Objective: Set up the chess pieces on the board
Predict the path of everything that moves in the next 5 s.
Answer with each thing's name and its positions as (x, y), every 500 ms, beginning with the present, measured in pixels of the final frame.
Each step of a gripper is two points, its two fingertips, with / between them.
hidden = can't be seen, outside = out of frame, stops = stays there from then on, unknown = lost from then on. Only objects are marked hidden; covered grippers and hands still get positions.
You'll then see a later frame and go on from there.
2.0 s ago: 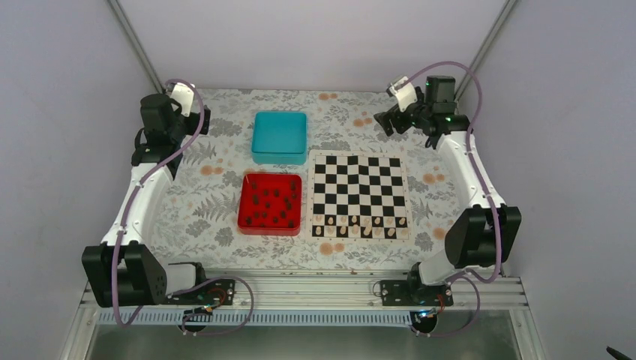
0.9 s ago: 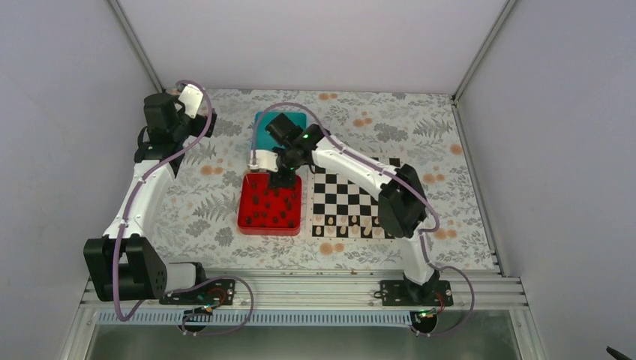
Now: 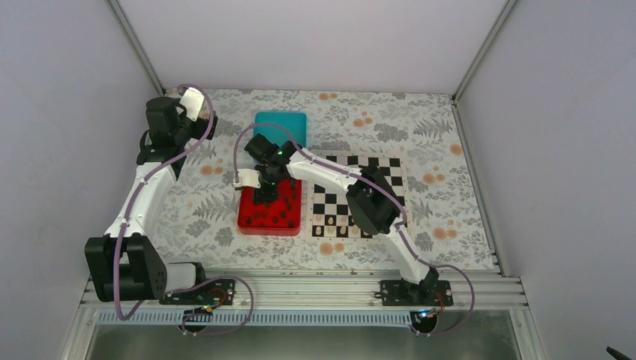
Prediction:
dark chess piece: (255, 200) (255, 200) hidden hidden (362, 153) (365, 157) (360, 157) (356, 156) (360, 154) (364, 158) (364, 158)
robot's right gripper: (255, 204)/(254, 190) (255, 202)/(255, 196) (255, 182)/(256, 178) (349, 118)/(351, 115) (362, 149)/(364, 147) (365, 154)/(368, 152) (358, 157)/(360, 154) (357, 156)/(359, 154) (359, 151)/(361, 148) (363, 157)/(366, 154) (363, 157)/(365, 154)

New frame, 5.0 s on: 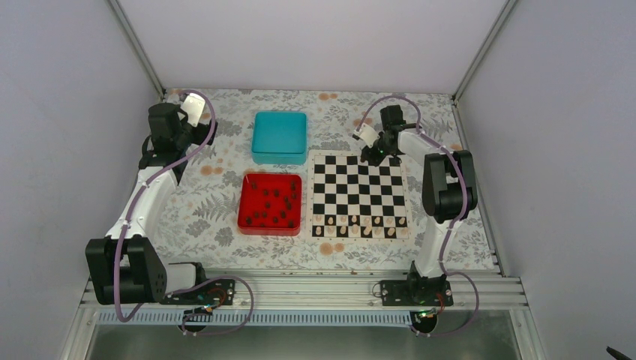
robot's right gripper: (363, 157)/(365, 154) (363, 157)/(365, 155) (361, 160)/(369, 150) (349, 131)/(358, 118) (289, 179)/(290, 165) (290, 184)/(292, 174) (292, 185)/(293, 176) (293, 189)/(294, 182) (292, 186)/(293, 183) (311, 146)/(312, 142) (346, 156)/(347, 154)

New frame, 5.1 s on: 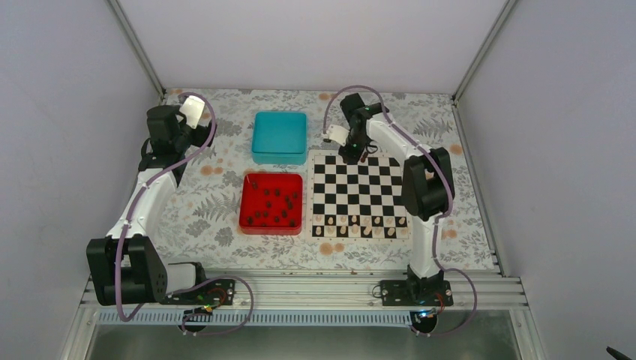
robot's right gripper: (346, 159)/(347, 156) (351, 158)/(352, 156) (350, 156)/(352, 154) (352, 155)/(354, 153) (352, 157)/(353, 155) (351, 157)/(353, 154) (350, 159)/(354, 152) (331, 148)/(335, 138) (277, 184)/(277, 173) (286, 213)/(286, 203) (282, 215)/(282, 205)

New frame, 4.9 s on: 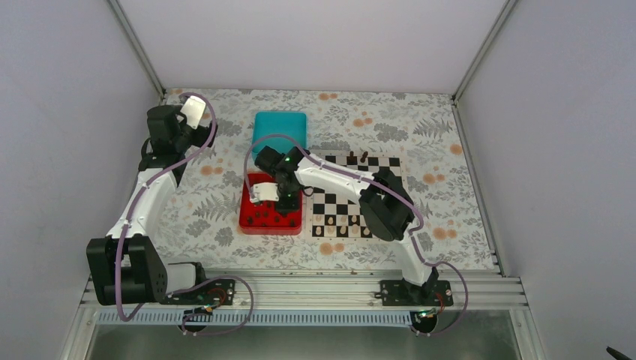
dark chess piece: (284, 214) (284, 214) (284, 214) (294, 203) (316, 181) (337, 158) stops
robot's right gripper: (282, 214)/(282, 205) (282, 214)/(282, 206) (283, 214)/(283, 210) (281, 194)/(281, 191) (331, 140)/(333, 137) (338, 156)/(340, 154) (339, 156)/(341, 154) (341, 157)/(342, 155) (342, 157)/(343, 155) (341, 158)/(343, 154) (339, 157)/(344, 149)

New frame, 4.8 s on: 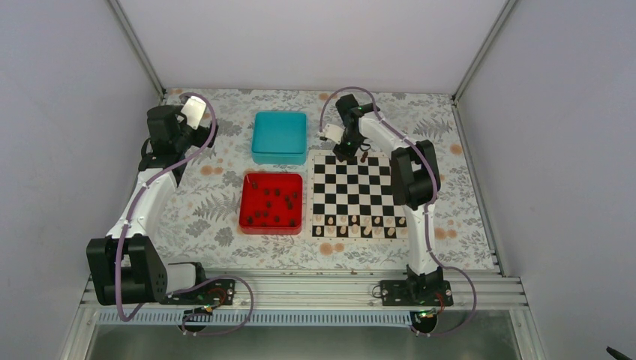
dark chess piece: (290, 205) (290, 205) (290, 205) hidden hidden hidden hidden (386, 158) (377, 158) stops
robot's right gripper: (340, 159)/(344, 152) (328, 150)/(333, 140) (281, 200)/(281, 190) (290, 210)/(290, 200) (289, 210)/(289, 202) (290, 204)/(290, 201) (360, 118)/(361, 115) (386, 157)/(387, 155) (376, 160)/(377, 158) stops

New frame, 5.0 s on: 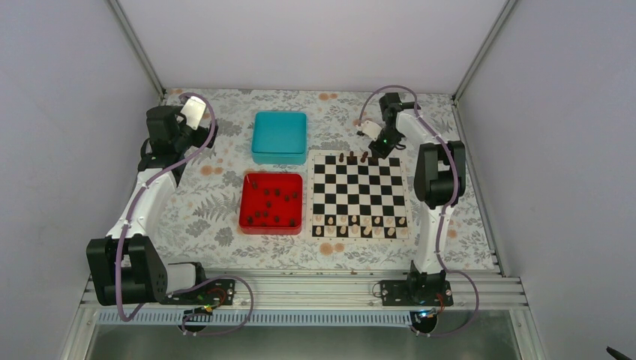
robot's left gripper: (185, 108)/(216, 121) (184, 108)/(215, 121) (184, 108)/(214, 121) (184, 108)/(215, 121) (184, 108)/(215, 122) (179, 114)/(209, 127) (180, 120)/(210, 132) stops
robot's right gripper: (374, 157)/(376, 155) (374, 158)/(376, 156) (372, 159)/(377, 153) (359, 124)/(366, 115) (253, 160)/(254, 151) (248, 175)/(250, 168) (249, 180)/(251, 174) (254, 186)/(256, 179) (252, 186)/(255, 178) (251, 189)/(254, 181) (252, 185)/(252, 183)

